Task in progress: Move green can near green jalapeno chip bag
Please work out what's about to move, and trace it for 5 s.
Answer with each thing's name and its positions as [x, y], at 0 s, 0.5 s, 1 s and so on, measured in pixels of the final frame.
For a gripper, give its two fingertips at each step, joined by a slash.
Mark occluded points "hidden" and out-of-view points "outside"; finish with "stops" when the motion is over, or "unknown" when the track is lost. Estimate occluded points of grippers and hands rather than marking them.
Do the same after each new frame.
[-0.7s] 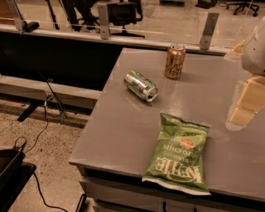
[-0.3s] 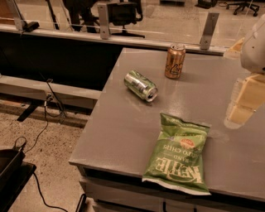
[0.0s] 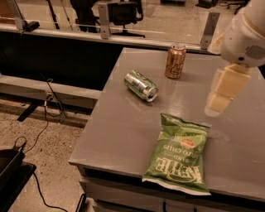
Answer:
green soda can: [141, 86] [141, 86] [141, 86] [141, 86] [139, 88] [136, 91] [144, 89] [162, 84] [186, 89] [203, 101] [209, 113]
robot gripper: [212, 113]/[209, 50] [180, 97]/[186, 48] [155, 94]/[168, 51] [137, 99]/[154, 58] [130, 101]/[146, 69] [129, 102]/[140, 80] [138, 99]/[147, 80] [156, 94]/[165, 76] [181, 99]/[188, 80] [199, 112]/[204, 92] [207, 127]/[209, 96]

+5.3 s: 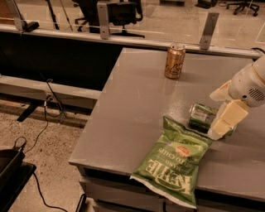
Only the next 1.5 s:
robot gripper: [213, 136]/[211, 96] [216, 139]/[215, 90] [230, 138]/[228, 85] [242, 137]/[241, 82]

